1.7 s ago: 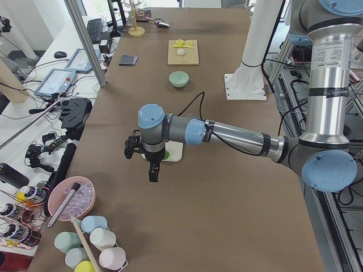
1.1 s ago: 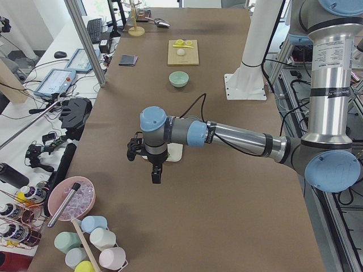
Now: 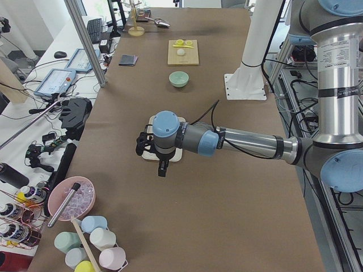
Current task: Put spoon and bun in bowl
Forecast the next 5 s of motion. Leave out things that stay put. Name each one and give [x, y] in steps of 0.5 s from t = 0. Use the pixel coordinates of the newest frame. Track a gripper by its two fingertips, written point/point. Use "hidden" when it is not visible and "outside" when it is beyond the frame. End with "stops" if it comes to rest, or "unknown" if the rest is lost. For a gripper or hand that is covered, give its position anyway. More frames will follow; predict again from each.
white spoon: hidden hidden hidden [166, 135] [166, 135] [165, 134] [163, 128] [161, 121] [160, 112] [164, 94] [168, 77]
left gripper: [162, 177]/[162, 175] [157, 164]/[158, 163] [153, 152]/[154, 150] [150, 142]/[152, 140] [151, 136]/[153, 134] [155, 136]/[157, 134] [156, 129]/[157, 127] [157, 123]/[158, 121] [159, 113]/[160, 111] [164, 96]/[165, 94] [169, 78]/[170, 76]
right gripper: [176, 7]/[176, 6] [176, 11]/[176, 10] [176, 15]/[176, 14] [177, 23]/[177, 21] [178, 35]/[178, 32] [179, 42]/[179, 39] [179, 43]/[179, 41] [179, 45]/[179, 43] [179, 47]/[179, 45] [179, 50]/[179, 48] [180, 53]/[180, 50]

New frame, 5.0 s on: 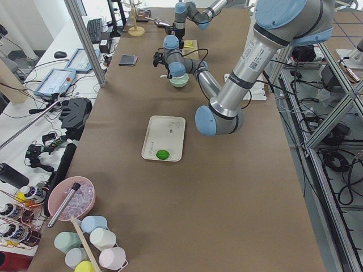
left gripper: [169, 78]/[170, 76] [171, 79]/[172, 77] [173, 80]/[174, 78] [174, 82]/[175, 80] [173, 90]/[174, 88] [173, 99]/[174, 97] [174, 107]/[175, 105] [172, 123]/[172, 121] [173, 163]/[174, 162] [176, 187]/[176, 185] [176, 196]/[177, 194]
right gripper: [180, 53]/[180, 50] [178, 52]/[178, 49] [176, 51]/[176, 48] [174, 51]/[174, 49] [175, 59]/[175, 57] [178, 60]/[178, 57] [181, 57]/[181, 55] [175, 47]/[175, 46] [173, 24]/[173, 23] [174, 14]/[174, 13] [176, 12]/[176, 11]

